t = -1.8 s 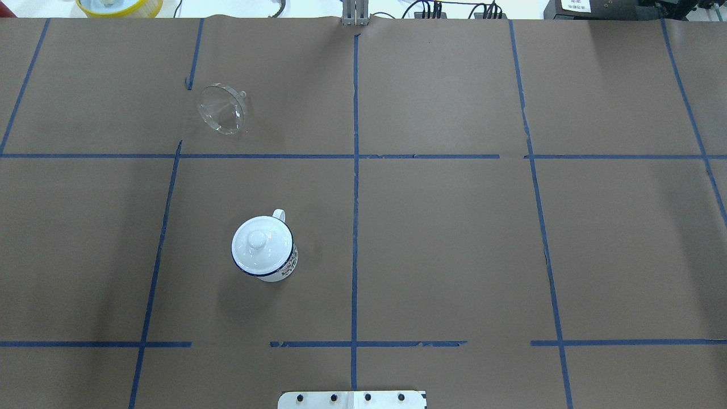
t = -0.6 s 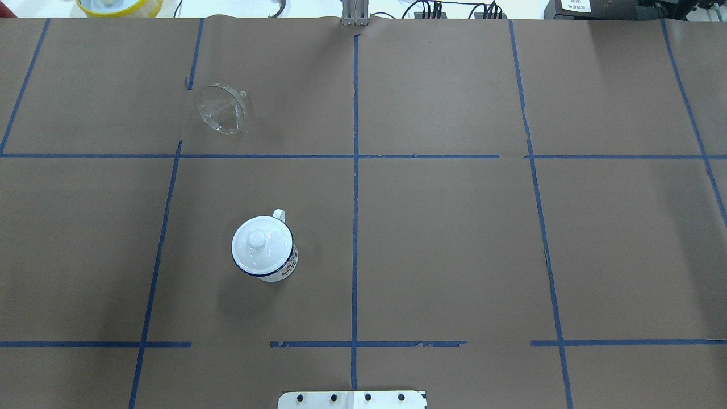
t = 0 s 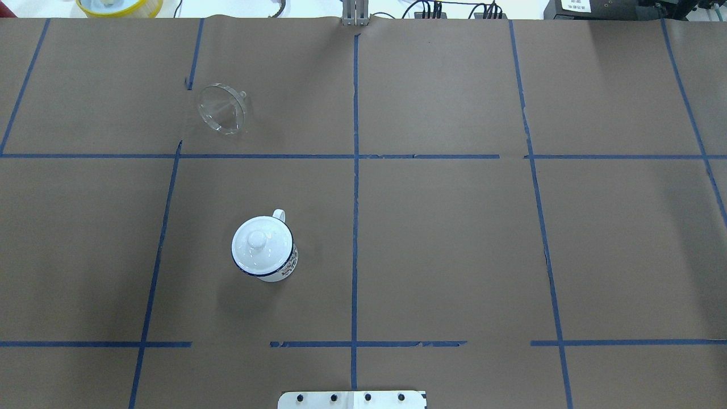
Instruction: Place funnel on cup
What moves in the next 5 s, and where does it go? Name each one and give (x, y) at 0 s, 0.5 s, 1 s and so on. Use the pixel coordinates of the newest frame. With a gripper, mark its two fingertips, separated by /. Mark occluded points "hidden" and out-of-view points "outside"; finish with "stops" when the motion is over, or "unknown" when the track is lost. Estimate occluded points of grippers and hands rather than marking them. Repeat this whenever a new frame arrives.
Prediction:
white mug lid with knob: (261, 244) (261, 244) (261, 244) (261, 244) (261, 244) (261, 244) (261, 244) (261, 244) (261, 244) (262, 242) (244, 225)
robot's left gripper: outside outside (58, 105)/(104, 117) (170, 177)/(223, 182) (216, 217)/(268, 221) (234, 231)/(279, 235) (241, 235)/(275, 237) (244, 238)/(274, 240) (247, 238)/(273, 240) (251, 236)/(269, 237) (224, 213)/(244, 214)

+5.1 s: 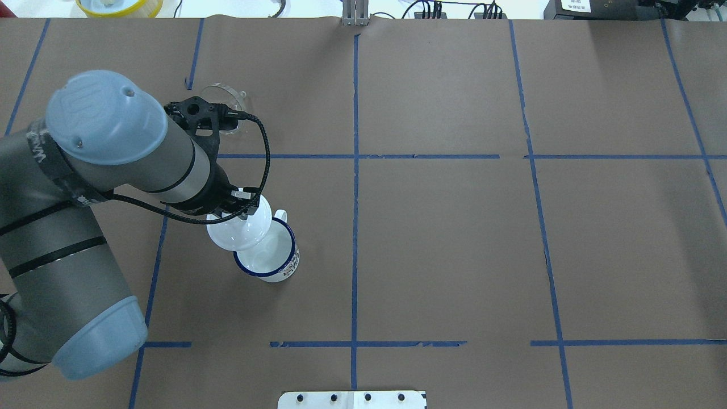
white mug lid with knob: (239, 220) (223, 223) (207, 225) (194, 227) stops
clear glass funnel: (223, 109) (223, 109) (223, 109) (223, 109) (223, 109) (223, 109) (223, 109) (223, 109) (225, 109) (205, 76) (206, 118)
robot's left gripper: (215, 211)/(234, 213) (184, 220)/(201, 221) (181, 221)/(198, 223) (173, 216)/(205, 222) (164, 162)/(209, 162) (197, 128)/(232, 103) (221, 112)/(245, 81) (222, 109)/(244, 80) (234, 86)/(238, 81) (216, 51)/(218, 46) (172, 58)/(176, 54)

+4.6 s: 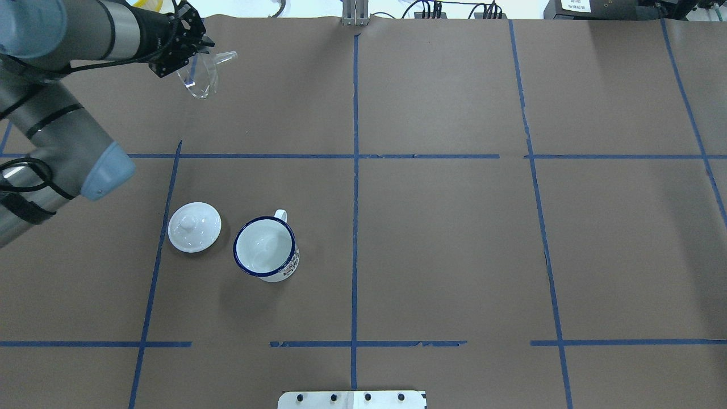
clear glass funnel: (202, 72) (207, 125) (212, 178) (221, 220) hidden (247, 232) (256, 242) stops
robot's left gripper: (209, 49)/(212, 45) (168, 65)/(173, 60) (218, 167)/(224, 164) (254, 212)/(260, 210) (265, 225)/(271, 225) (268, 232)/(274, 232) (274, 239)/(282, 239) (259, 235)/(305, 237) (262, 215)/(317, 217) (229, 123)/(287, 127) (116, 48)/(167, 52)

